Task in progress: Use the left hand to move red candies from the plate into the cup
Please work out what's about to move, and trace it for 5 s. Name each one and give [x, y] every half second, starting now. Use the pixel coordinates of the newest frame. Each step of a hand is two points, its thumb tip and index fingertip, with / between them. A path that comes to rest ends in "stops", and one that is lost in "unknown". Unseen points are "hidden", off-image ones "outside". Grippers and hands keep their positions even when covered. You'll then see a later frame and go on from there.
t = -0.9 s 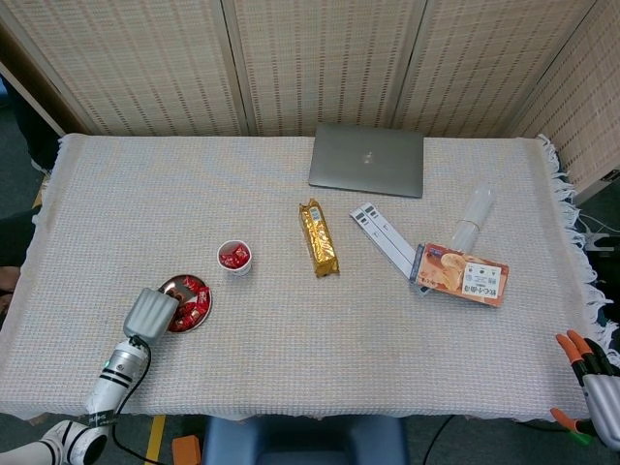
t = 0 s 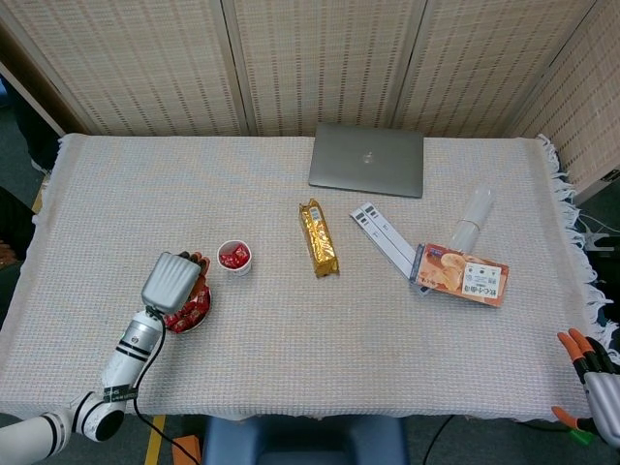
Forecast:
red wrapped candy: [188, 308] hidden hidden [188, 308] [188, 308] hidden hidden hidden [223, 251] [231, 250] [235, 250]
left robot hand: [202, 277]/[206, 265] [238, 262]/[244, 247] [236, 264]/[247, 239] [208, 292]/[222, 261] [187, 321]/[197, 297] [192, 316]/[197, 303] [193, 306]/[197, 295] [209, 277]/[213, 266] [227, 255]/[231, 243] [231, 253]/[238, 239] [232, 252]/[242, 235]

